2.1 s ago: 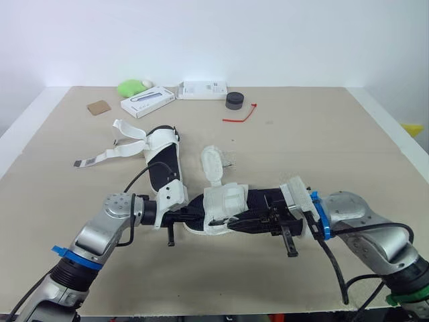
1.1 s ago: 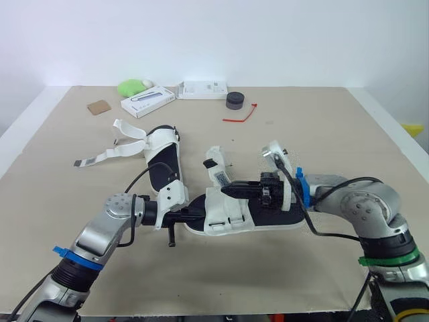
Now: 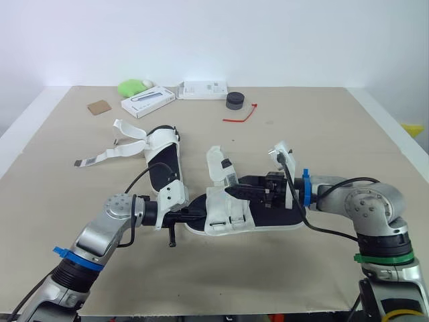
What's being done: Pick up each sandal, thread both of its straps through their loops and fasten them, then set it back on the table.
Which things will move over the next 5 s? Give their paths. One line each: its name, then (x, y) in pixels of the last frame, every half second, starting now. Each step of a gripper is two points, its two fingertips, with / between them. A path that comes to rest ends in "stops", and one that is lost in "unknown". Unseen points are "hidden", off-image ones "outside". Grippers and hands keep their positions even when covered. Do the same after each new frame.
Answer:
black and white strapped sandal: (243, 209) (243, 209) (244, 210) (244, 210) (246, 213) (248, 215) stops
right gripper: (225, 190)/(237, 180) (221, 179)/(233, 165) (222, 174)/(230, 164) (227, 173)/(229, 171) (230, 175)/(233, 173) (233, 176)/(236, 174) (232, 179)/(242, 166) (235, 171)/(237, 169) (242, 173)/(244, 172) (245, 182)/(248, 178) (247, 184)/(253, 178)

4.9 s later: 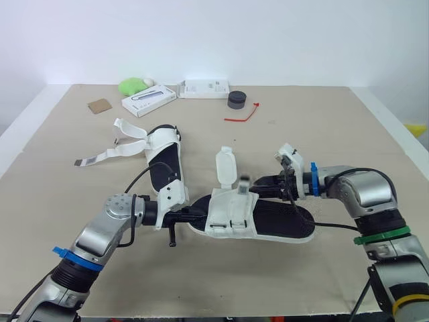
right gripper: (247, 191)/(253, 184) (249, 155)/(252, 156) (231, 158)/(237, 166) (224, 149)/(232, 160) (218, 139)/(226, 154) (214, 133)/(221, 150) (214, 142)/(217, 143) (211, 158)/(213, 157) (213, 198)/(212, 196) (223, 217)/(211, 201) (230, 227)/(219, 187)

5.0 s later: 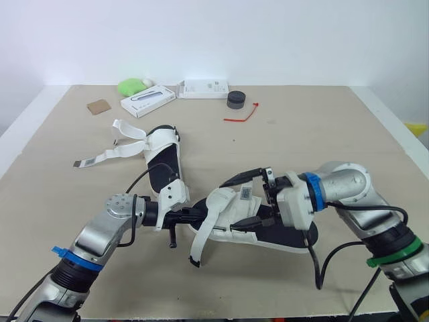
black and white strapped sandal: (251, 222) (251, 222) (249, 219) (241, 202) (239, 195) (241, 195) stops
right gripper: (230, 227)/(219, 187) (243, 270)/(231, 231) (226, 259)/(226, 229) (228, 242)/(230, 217) (219, 236)/(222, 220) (202, 238)/(206, 232) (205, 234)/(207, 231) (212, 195)/(215, 195) (217, 189)/(220, 189) (222, 190)/(224, 189) (222, 191)/(224, 190)

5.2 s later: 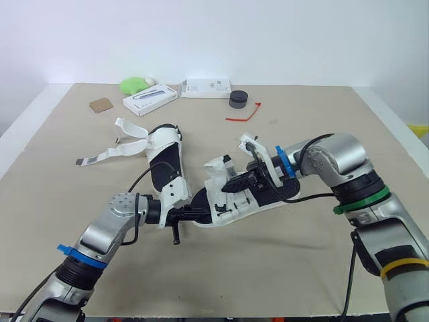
right gripper: (221, 190)/(223, 189) (218, 193)/(221, 189) (216, 200)/(220, 190) (214, 203)/(219, 192) (214, 201)/(218, 194) (214, 199)/(217, 197) (222, 200)/(224, 200) (221, 202)/(223, 201) (219, 203)/(222, 202) (222, 198)/(224, 197) (221, 200)/(224, 199)

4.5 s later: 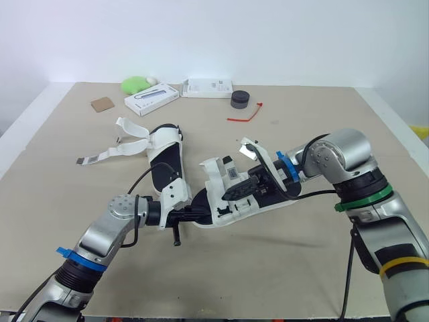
right gripper: (222, 198)/(224, 197) (221, 200)/(224, 199) (221, 203)/(223, 201) (220, 203)/(223, 202) (221, 204)/(224, 202) (223, 205)/(225, 203) (224, 207)/(226, 202) (219, 209)/(223, 190) (212, 200)/(219, 186) (214, 195)/(216, 193) (215, 198)/(217, 196)

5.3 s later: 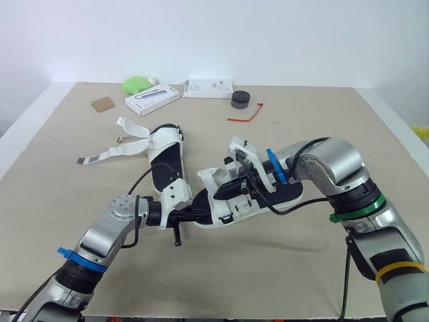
right gripper: (213, 197)/(215, 195) (212, 198)/(214, 196) (215, 202)/(217, 200) (217, 206)/(219, 204) (219, 208)/(221, 206) (222, 213)/(225, 206) (221, 213)/(226, 204) (245, 215)/(244, 189) (241, 248)/(239, 220) (232, 244)/(234, 218) (232, 240)/(235, 217)

